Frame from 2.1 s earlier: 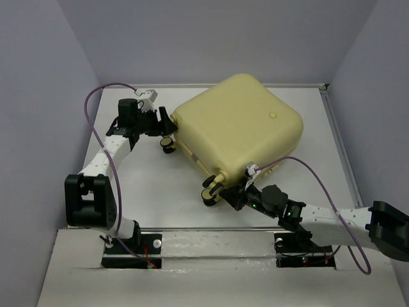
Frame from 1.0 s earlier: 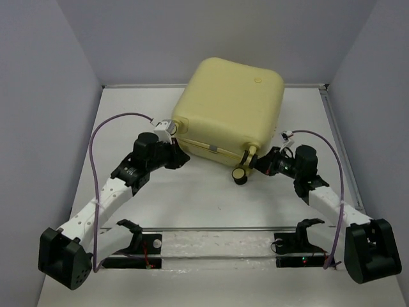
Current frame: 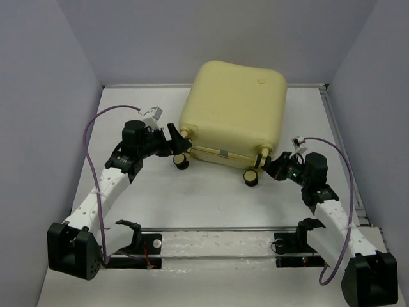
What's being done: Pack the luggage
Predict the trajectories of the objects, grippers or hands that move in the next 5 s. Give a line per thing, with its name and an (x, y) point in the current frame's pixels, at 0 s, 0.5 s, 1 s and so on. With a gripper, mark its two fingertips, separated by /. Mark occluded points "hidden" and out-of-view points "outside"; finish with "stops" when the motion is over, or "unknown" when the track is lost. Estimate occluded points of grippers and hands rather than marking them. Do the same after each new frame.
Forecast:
yellow wheeled suitcase: (232, 118) (232, 118) (236, 118) (227, 112) (219, 108) (235, 116) (238, 117) stops
robot's left gripper: (176, 145)/(191, 144) (185, 146)/(192, 144) (185, 143)/(193, 141) (182, 136)/(189, 132) (176, 142)/(183, 137) (205, 161)/(211, 158) (208, 164)/(213, 160) (199, 151)/(204, 146) (206, 164)/(211, 160) (206, 161)/(213, 157) (202, 156)/(210, 152)
robot's right gripper: (261, 165)/(261, 165) (260, 165)/(261, 165) (250, 170)/(250, 170) (228, 161)/(228, 161) (214, 154)/(214, 154) (200, 166)/(200, 166) (200, 168)/(200, 168) (178, 160)/(180, 159) (196, 184)/(206, 175) (195, 166)/(211, 157) (196, 157)/(208, 152)

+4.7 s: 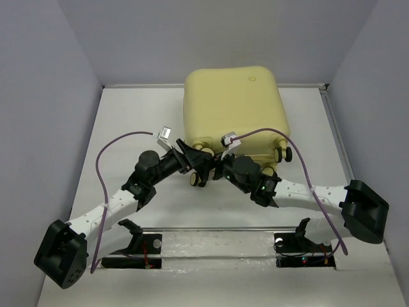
robot's left gripper: (204, 158)/(211, 154) (199, 155)/(207, 151) (198, 154)/(207, 150) (199, 154)/(207, 149) (198, 153)/(205, 147) (180, 161)/(187, 157) (193, 168)/(199, 167) (201, 158)/(205, 158) (199, 157)/(199, 157) (184, 153)/(184, 153) (156, 138)/(173, 130)
robot's right gripper: (195, 162)/(212, 154) (194, 157)/(211, 150) (193, 156)/(209, 150) (192, 155)/(207, 148) (194, 147)/(204, 144) (201, 151)/(212, 147) (201, 151)/(211, 147) (200, 152)/(210, 148) (204, 154)/(214, 149) (215, 164)/(224, 158) (200, 168)/(209, 161)

